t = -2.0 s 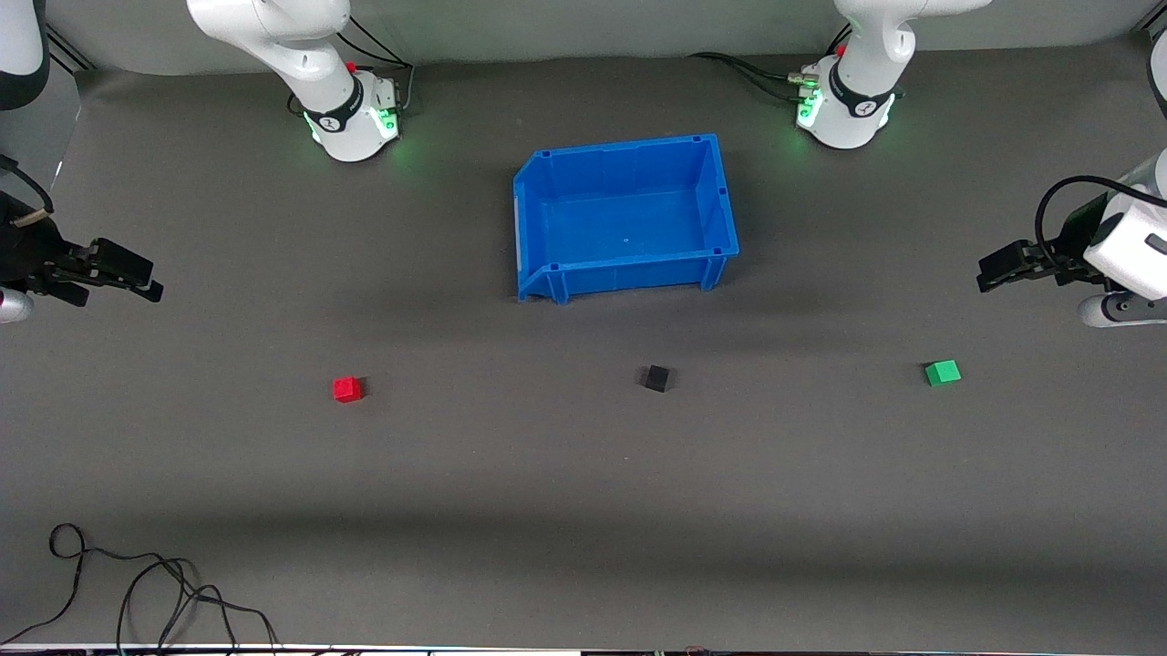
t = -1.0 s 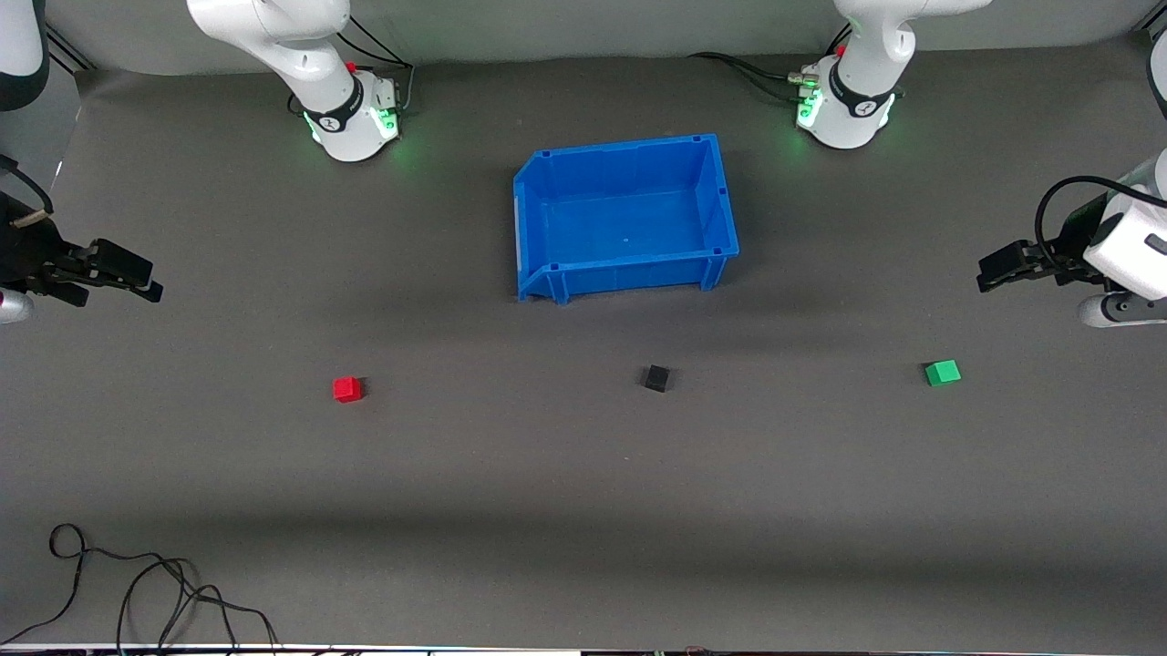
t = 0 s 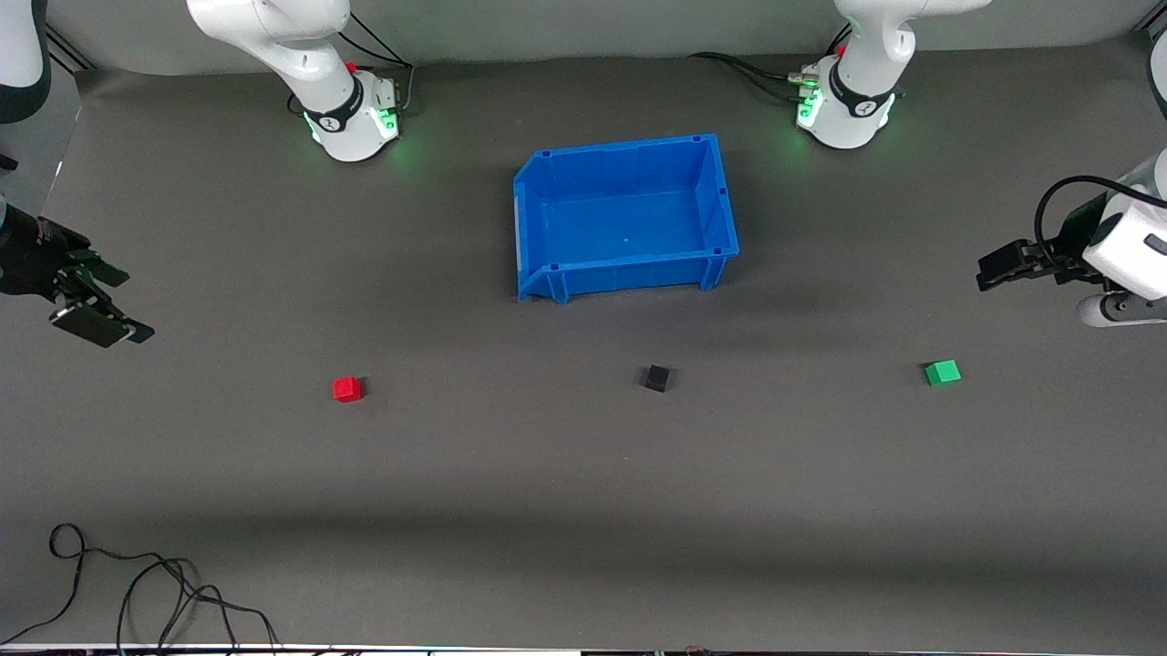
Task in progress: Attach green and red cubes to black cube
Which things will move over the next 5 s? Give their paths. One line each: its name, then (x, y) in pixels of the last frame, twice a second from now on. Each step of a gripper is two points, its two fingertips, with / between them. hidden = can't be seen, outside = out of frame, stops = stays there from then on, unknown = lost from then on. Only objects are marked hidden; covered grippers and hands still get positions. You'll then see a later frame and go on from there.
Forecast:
green cube: (943, 374) (943, 374) (943, 374) (943, 374) (943, 374) (943, 374) (943, 374) (942, 374) (939, 374) (928, 375) (885, 382)
robot's left gripper: (982, 284)/(1053, 278) (981, 283)/(1052, 277) (982, 283)/(1053, 276) (986, 282)/(1057, 276) (981, 302)/(1046, 293) (969, 346)/(1026, 339) (944, 373)/(993, 366) (923, 381)/(969, 374) (921, 379)/(951, 374) (931, 380)/(949, 376) (885, 391)/(898, 377)
robot's right gripper: (125, 284)/(148, 335) (167, 275)/(159, 341) (186, 286)/(178, 351) (254, 329)/(252, 385) (309, 350)/(307, 398) (323, 366)/(322, 411) (338, 371)/(338, 415) (343, 381)/(343, 412) (345, 387)/(345, 406) (344, 390)/(344, 409) (353, 393)/(353, 413)

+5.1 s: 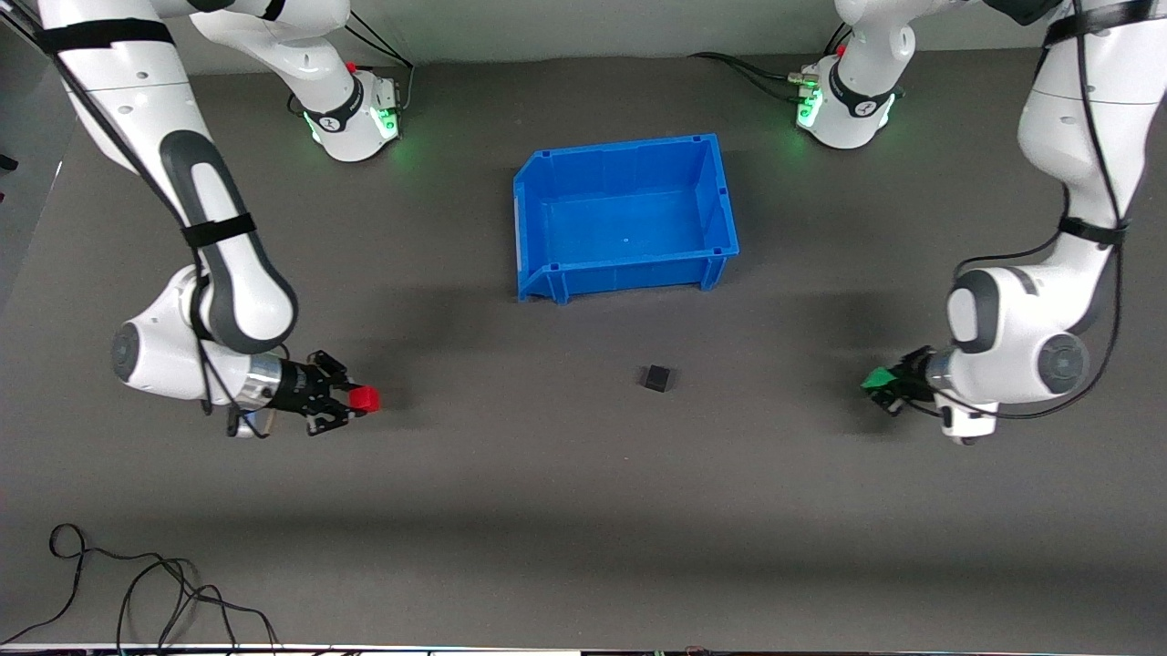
red cube: (363, 399) (439, 392) (515, 389) (578, 388) (593, 390) (614, 385) (629, 374) stops
green cube: (879, 383) (795, 379) (732, 377) (683, 377) stops
robot's left gripper: (870, 392)/(882, 377) (789, 391)/(796, 372) (706, 390)/(710, 370) (680, 391)/(683, 372) (676, 393)/(679, 374) stops
robot's right gripper: (361, 392)/(362, 412) (427, 386)/(427, 408) (520, 380)/(516, 401) (579, 380)/(573, 400) (592, 384)/(585, 403) (615, 379)/(608, 398) (628, 366)/(622, 384) (635, 360)/(630, 378) (637, 362)/(632, 380) (635, 368)/(629, 386) (637, 363)/(626, 395)

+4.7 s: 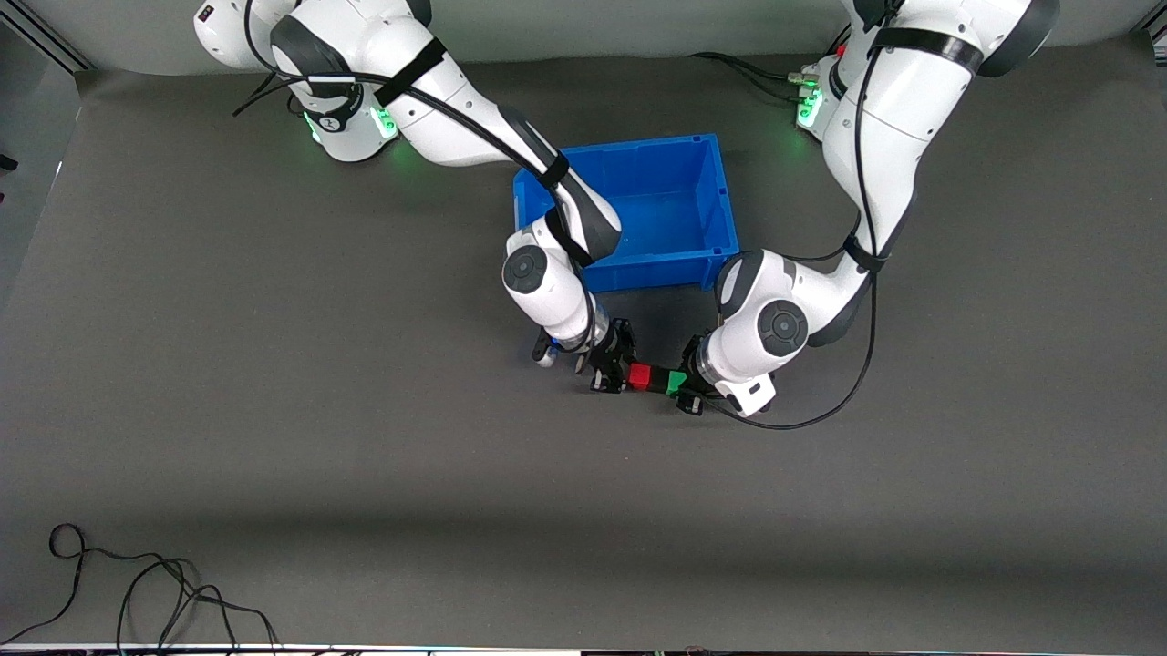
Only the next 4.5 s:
robot's left gripper: (673, 396)/(675, 377) (672, 399)/(676, 374) (689, 415)/(694, 368) (766, 388)/(784, 336) (863, 313)/(906, 268) (954, 264)/(1022, 246) (964, 259)/(1035, 252) (963, 260)/(1037, 253) (963, 263)/(1038, 258) (958, 265)/(1033, 262)
robot's right gripper: (635, 368)/(629, 388) (633, 363)/(619, 406) (594, 365)/(588, 412) (493, 339)/(503, 394) (336, 303)/(366, 356) (180, 282)/(232, 316) (98, 272)/(163, 282) (88, 278)/(158, 276) stops

